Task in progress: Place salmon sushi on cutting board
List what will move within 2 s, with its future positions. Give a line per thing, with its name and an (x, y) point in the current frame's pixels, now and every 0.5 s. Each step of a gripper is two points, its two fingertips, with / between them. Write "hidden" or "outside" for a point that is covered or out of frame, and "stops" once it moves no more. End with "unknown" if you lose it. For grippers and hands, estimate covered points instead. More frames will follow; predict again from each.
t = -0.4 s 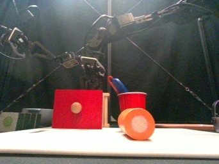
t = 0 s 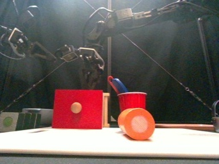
salmon sushi toy: hidden (87, 74) (126, 78) (165, 83) (188, 86)
right gripper: (89, 94)/(91, 96) (90, 68)/(92, 70) (127, 72)/(127, 74) (164, 76)/(163, 79) (185, 78)/(184, 81)

